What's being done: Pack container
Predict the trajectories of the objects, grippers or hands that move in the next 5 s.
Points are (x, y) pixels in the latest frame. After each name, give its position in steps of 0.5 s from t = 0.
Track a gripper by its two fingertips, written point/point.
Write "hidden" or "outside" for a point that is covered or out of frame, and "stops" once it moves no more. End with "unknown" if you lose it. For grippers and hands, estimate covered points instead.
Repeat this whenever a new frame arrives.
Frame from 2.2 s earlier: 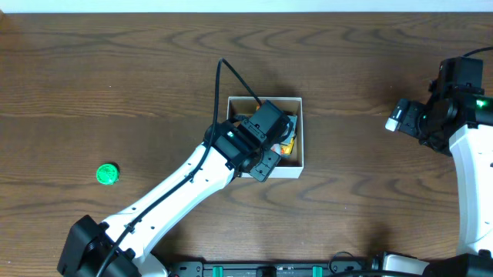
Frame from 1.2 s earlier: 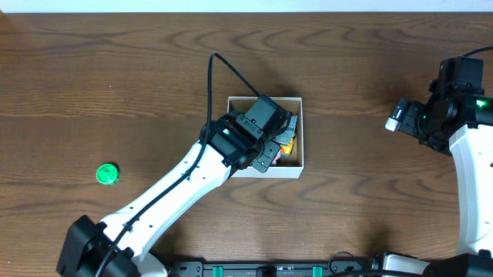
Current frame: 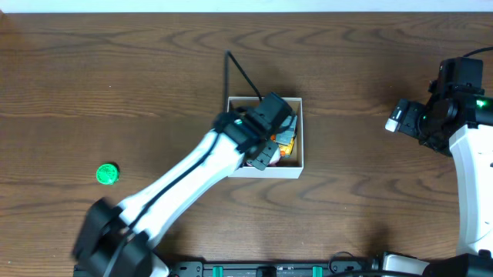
robot's left gripper: (245, 141)/(261, 152) (167, 126)/(210, 133) (69, 155)/(108, 129) (83, 180)/(111, 152) (99, 186)/(126, 161) (103, 183)/(124, 163) (105, 179)/(122, 163) (106, 177)/(120, 165) (115, 168)/(129, 157) (188, 102)/(208, 103) (255, 104)/(270, 113)

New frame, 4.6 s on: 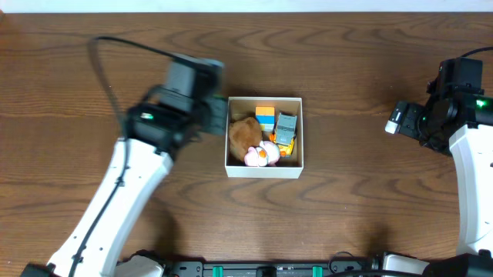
green round toy: hidden hidden (270, 110) hidden hidden hidden hidden (269, 122) stops
robot's left gripper: (212, 108)/(231, 113) (257, 104)/(272, 114) (247, 105)/(274, 122) (218, 135)/(247, 146) (251, 150)/(253, 151) (258, 163)/(259, 163) (254, 171)/(256, 172) (233, 140)/(268, 161) (148, 103)/(193, 107) (122, 108)/(168, 106) (107, 155)/(156, 151)
robot's right gripper: (392, 125)/(433, 141) (392, 125)/(433, 141) (392, 125)/(433, 141) (392, 125)/(433, 141) (391, 125)/(432, 141) (391, 124)/(432, 141) (391, 125)/(432, 141) (391, 125)/(432, 141) (347, 98)/(388, 102) (347, 86)/(390, 89) (376, 118)/(424, 126)

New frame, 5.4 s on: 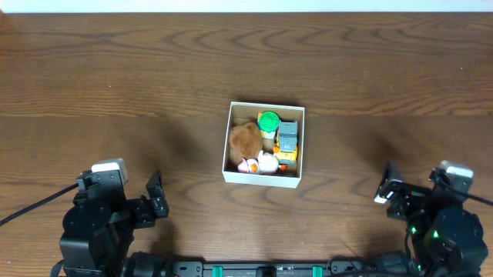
robot's right gripper: (389, 162)/(436, 173) (385, 180)/(431, 191) (387, 175)/(434, 186) (391, 172)/(440, 179) (398, 181)/(448, 187) (385, 152)/(432, 155) (360, 149)/(401, 149) (349, 156)/(389, 153) stops

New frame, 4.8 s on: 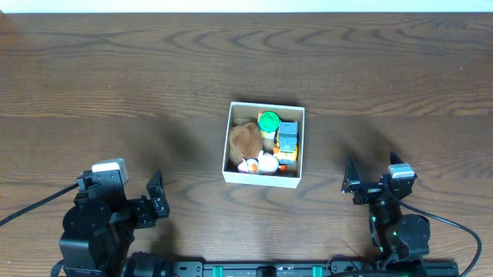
robot's left gripper: (110, 178)/(158, 173) (110, 178)/(158, 173) (110, 178)/(158, 173) (110, 178)/(158, 173) (110, 178)/(158, 173) (110, 178)/(158, 173) (105, 186)/(153, 181) (106, 166)/(150, 157) (118, 157)/(159, 150) (124, 159)/(164, 154) (126, 159)/(166, 154)

